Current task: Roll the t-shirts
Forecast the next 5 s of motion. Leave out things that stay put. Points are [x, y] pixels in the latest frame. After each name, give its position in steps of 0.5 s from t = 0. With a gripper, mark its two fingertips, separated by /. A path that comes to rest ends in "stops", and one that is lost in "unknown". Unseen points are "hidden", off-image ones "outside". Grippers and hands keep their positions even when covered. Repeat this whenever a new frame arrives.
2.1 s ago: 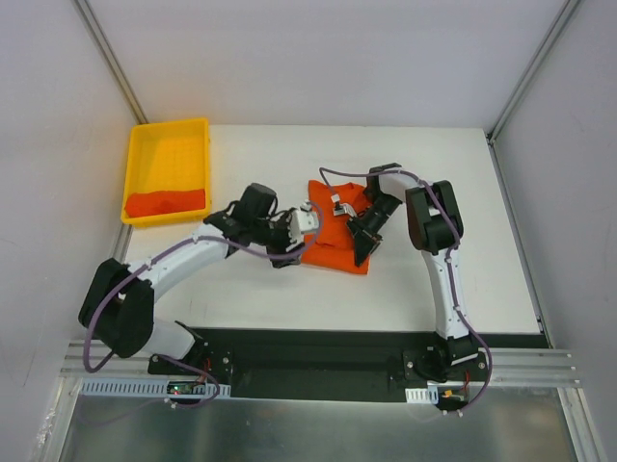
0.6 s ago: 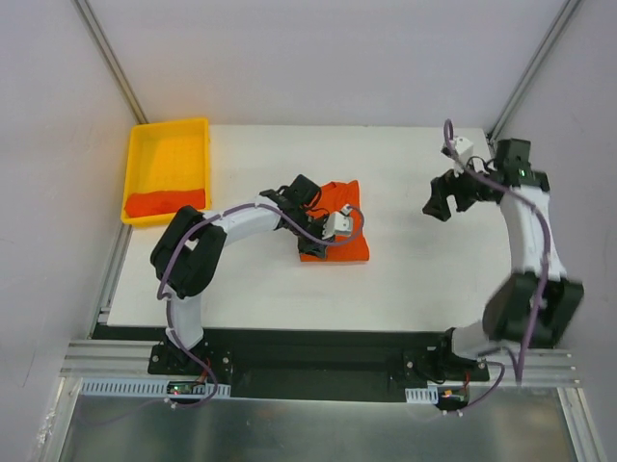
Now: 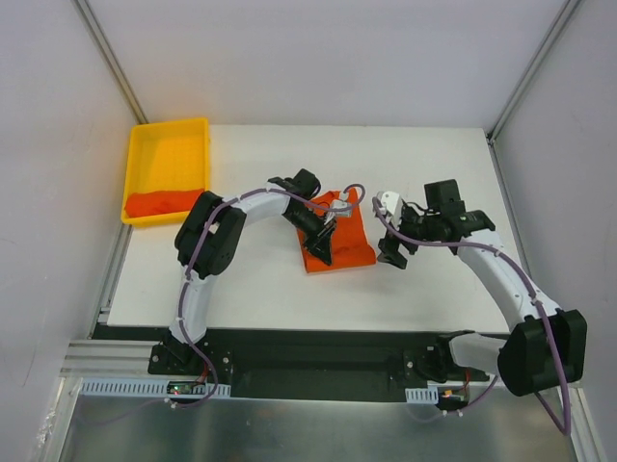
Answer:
orange t-shirt: [335, 231] [333, 232] [332, 238] [332, 246] [331, 251] [331, 252] [331, 250] [335, 246] [338, 244] stops
robot's left gripper: [332, 260]/[332, 262] [330, 259]/[330, 261] [326, 256]/[326, 257] [324, 260]/[324, 260] [318, 262]/[319, 262] [279, 217]/[285, 224] [308, 269]/[304, 286] [318, 266]/[313, 281] [322, 264]/[321, 266] [327, 269]/[327, 271] [329, 273]/[329, 275]
robot's right gripper: [377, 258]/[386, 228] [361, 273]/[358, 242] [352, 261]/[350, 252] [353, 274]/[352, 270] [350, 282]/[349, 280] [348, 280]/[348, 279] [349, 275]/[349, 275] [349, 273]/[349, 273] [366, 237]/[369, 232] [397, 235]/[408, 201] [376, 298]/[370, 266]

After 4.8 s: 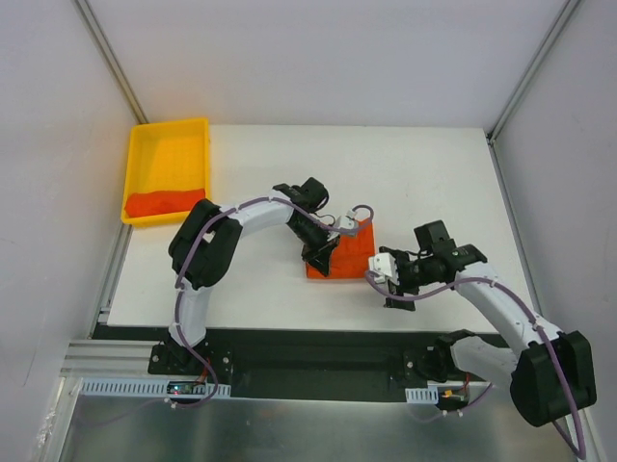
orange t-shirt: [340, 248] [338, 248] [330, 245] [329, 244] [332, 255] [335, 268] [335, 266] [337, 264] [341, 262] [341, 263] [339, 273]
robot's left gripper: [330, 273]/[330, 274] [328, 270]/[328, 271] [325, 267]/[325, 268] [323, 263]/[323, 264] [320, 265]/[321, 266] [318, 273]/[319, 273] [284, 236]/[290, 240] [304, 260]/[304, 280] [319, 268]/[317, 281] [322, 275]/[321, 277] [324, 280]/[324, 282]
robot's right gripper: [383, 306]/[379, 272] [367, 289]/[362, 261] [361, 274]/[358, 248] [356, 274]/[352, 252] [357, 272]/[355, 266] [357, 283]/[355, 280] [353, 277]/[353, 276] [353, 272]/[353, 271] [352, 271]/[353, 270] [373, 230]/[378, 220] [396, 248]/[411, 217]

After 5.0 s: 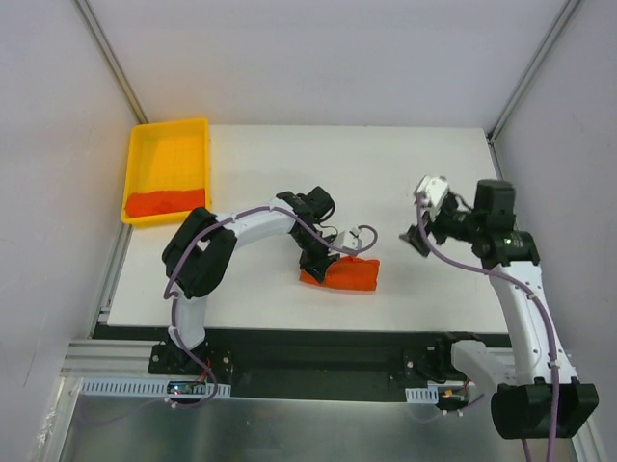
orange t-shirt: [339, 272] [339, 276] [338, 276] [338, 271] [348, 275] [358, 280] [356, 275] [355, 270] [353, 265] [330, 244] [276, 184]
robot's left gripper: [324, 280]/[324, 282] [325, 283]/[325, 285] [324, 282]/[324, 284] [322, 261]/[323, 262] [308, 229]/[311, 241] [348, 246]/[344, 268] [369, 260]/[361, 285] [367, 256]/[358, 278] [361, 257]/[357, 266] [342, 243]/[340, 252] [286, 170]/[288, 179]
robot's right gripper: [399, 236]/[416, 205] [376, 306]/[372, 272] [358, 298]/[353, 270] [356, 280]/[355, 272] [369, 279]/[370, 275] [374, 283]/[374, 282] [371, 275]/[372, 276] [369, 272]/[371, 273] [388, 231]/[391, 232] [443, 187]/[460, 175] [441, 203]/[461, 197]

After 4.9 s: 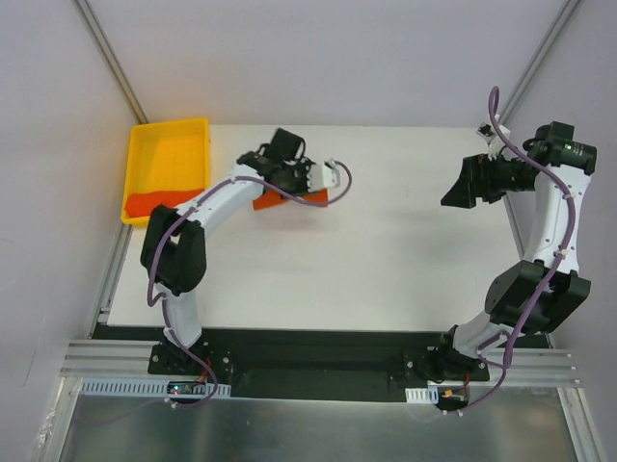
orange t-shirt: [290, 194] [209, 138] [178, 157] [168, 176] [168, 188] [168, 191] [167, 193] [167, 196] [167, 198] stops
yellow plastic tray: [168, 171] [168, 171] [168, 171] [168, 171] [168, 171] [168, 174] [167, 177] [167, 179] [167, 182] [167, 184] [167, 187]
rolled orange t-shirt: [165, 202] [165, 202] [165, 202] [165, 202] [165, 203] [165, 207] [164, 210] [164, 212] [163, 215] [162, 218] [161, 221]
robot's left gripper: [298, 184]/[299, 193] [212, 125]/[216, 133] [177, 144]/[181, 152] [171, 162]/[174, 170] [180, 181]/[181, 189] [179, 181]/[182, 195] [177, 179]/[179, 196] [172, 160]/[174, 162] [188, 177]/[189, 177] [184, 180]/[193, 183] [225, 114]/[253, 132]
robot's right gripper: [442, 202]/[462, 195] [432, 205]/[449, 202] [427, 223]/[446, 220] [426, 249]/[444, 239] [419, 252]/[436, 241] [417, 250]/[432, 238] [417, 246]/[432, 233] [414, 240]/[428, 229] [413, 240]/[428, 229] [411, 229]/[426, 218] [417, 168]/[447, 159]

